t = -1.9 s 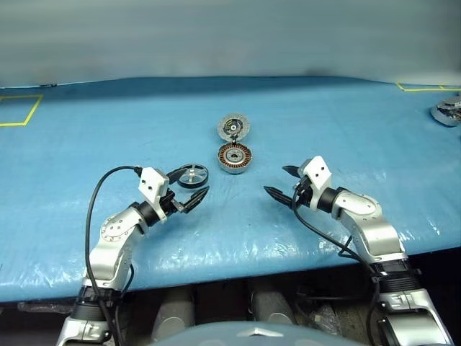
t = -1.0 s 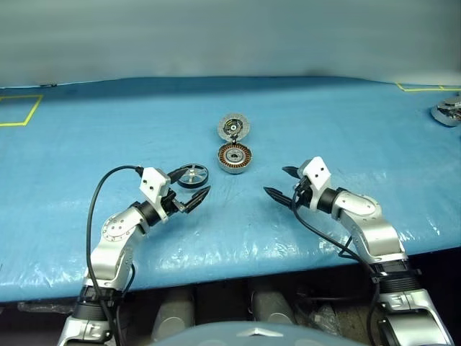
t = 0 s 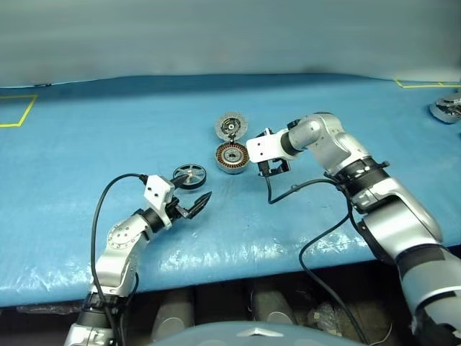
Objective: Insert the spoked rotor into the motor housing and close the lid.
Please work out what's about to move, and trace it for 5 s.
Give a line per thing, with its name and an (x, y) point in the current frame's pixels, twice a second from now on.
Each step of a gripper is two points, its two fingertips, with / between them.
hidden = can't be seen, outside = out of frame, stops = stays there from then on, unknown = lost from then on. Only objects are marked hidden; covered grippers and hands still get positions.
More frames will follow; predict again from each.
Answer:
motor housing with copper coils: (232, 158) (230, 158) (231, 158) (232, 161) (237, 174) (238, 188) (236, 196) stops
round motor lid with circuit board: (231, 126) (230, 126) (229, 126) (231, 129) (238, 140) (241, 153) (237, 160) stops
left gripper: (189, 174)/(212, 192) (183, 180)/(206, 197) (181, 180)/(205, 195) (180, 178)/(205, 193) (183, 173)/(208, 190) (185, 172)/(209, 189) (185, 172)/(209, 190) (187, 175)/(211, 193) (190, 178)/(214, 196) (192, 178)/(215, 197) (194, 179)/(217, 198)
right gripper: (258, 145)/(259, 173) (241, 140)/(245, 172) (235, 145)/(238, 175) (237, 159)/(239, 176) (243, 176)/(244, 191) (246, 192)/(246, 207) (241, 195)/(237, 224) (265, 181)/(251, 208) (291, 181)/(273, 196) (296, 183)/(281, 193) (300, 185)/(289, 190)

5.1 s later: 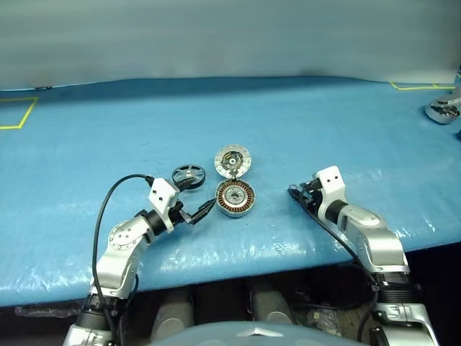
small metal washer: (293, 188) (282, 187) (236, 192) stops
left gripper: (194, 179)/(217, 198) (192, 184)/(213, 203) (191, 185)/(211, 205) (190, 185)/(211, 205) (190, 185)/(210, 205) (189, 184)/(210, 204) (188, 184)/(210, 203) (187, 184)/(209, 203) (188, 183)/(210, 203) (189, 183)/(210, 203) (184, 176)/(207, 195)
right gripper: (298, 186)/(287, 190) (281, 185)/(278, 188) (238, 185)/(234, 193) (237, 187)/(233, 194) (235, 189)/(233, 196) (238, 180)/(227, 199) (236, 182)/(233, 188) (235, 190)/(233, 194) (234, 190)/(232, 194) (233, 190)/(231, 194) (233, 185)/(230, 188)

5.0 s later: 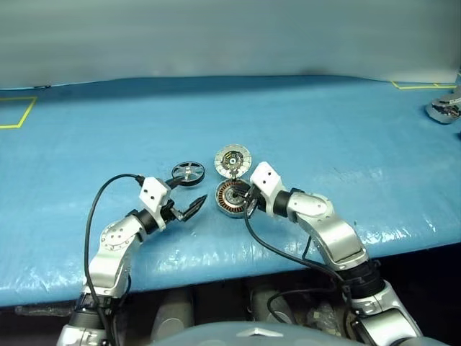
left gripper: (184, 176)/(207, 195) (171, 156)/(194, 172) (173, 151)/(195, 170) (177, 157)/(198, 177) (179, 160)/(200, 180) (171, 144)/(185, 167) (177, 151)/(180, 173) (175, 138)/(174, 162) (181, 134)/(175, 159) (188, 145)/(178, 169) (189, 156)/(175, 179)
right gripper: (233, 185)/(230, 188) (231, 180)/(229, 184) (236, 184)/(233, 188) (237, 187)/(235, 191) (241, 182)/(239, 187) (238, 187)/(236, 190) (240, 186)/(238, 190) (246, 185)/(243, 189) (249, 185)/(247, 189) stops

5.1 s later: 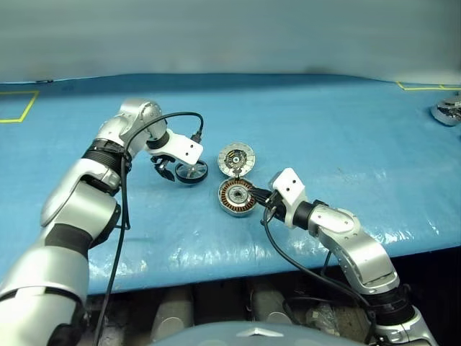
spoked rotor: (192, 171) (190, 172) (189, 172) (190, 172) (188, 173) (187, 175) (192, 180) (201, 183) (196, 183) stops
left gripper: (189, 159)/(174, 181) (190, 159)/(180, 177) (189, 160)/(183, 173) (187, 163)/(182, 175) (184, 167)/(178, 178) (185, 171)/(180, 180) (191, 172)/(187, 181) (201, 168)/(199, 179) (193, 171)/(191, 182) (186, 156)/(182, 170) (194, 155)/(189, 168)
right gripper: (249, 187)/(247, 191) (250, 188)/(248, 192) (251, 189)/(249, 192) (251, 189)/(249, 193) (250, 189)/(248, 193) (251, 187)/(249, 191) (254, 186)/(252, 189) (255, 193)/(253, 197) (257, 196)/(255, 199) (259, 197)/(257, 200) (262, 195)/(261, 198)

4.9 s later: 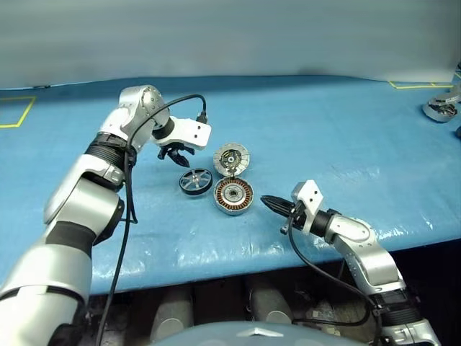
spoked rotor: (196, 182) (196, 181) (197, 181) (196, 182) (197, 182) (200, 175) (209, 171) (230, 169) (229, 177) (228, 185) (228, 185)
left gripper: (194, 154)/(189, 167) (191, 161)/(188, 174) (188, 169)/(185, 181) (191, 174)/(187, 187) (193, 180)/(189, 187) (195, 174)/(193, 180) (204, 171)/(201, 176) (223, 168)/(220, 174) (224, 174)/(220, 179) (224, 180)/(220, 185) (224, 180)/(220, 185)

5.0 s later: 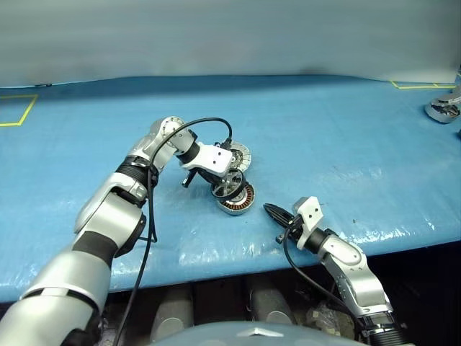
spoked rotor: (228, 185) (228, 187) (230, 188) (230, 188) (230, 188) (230, 189) (230, 189) (233, 191) stops
left gripper: (224, 180)/(220, 185) (226, 176)/(220, 185) (234, 168)/(222, 186) (229, 152)/(221, 174) (216, 158)/(218, 182) (210, 167)/(216, 190) (205, 179)/(213, 200) (205, 184)/(214, 204) (206, 183)/(215, 203) stops
right gripper: (264, 203)/(263, 206) (264, 203)/(263, 206) (265, 203)/(263, 205) (269, 197)/(267, 200) (272, 175)/(270, 178) (234, 169)/(233, 172) (233, 172)/(226, 185) (227, 175)/(222, 188) (229, 177)/(224, 189) (237, 181)/(230, 191) (233, 186)/(231, 190)

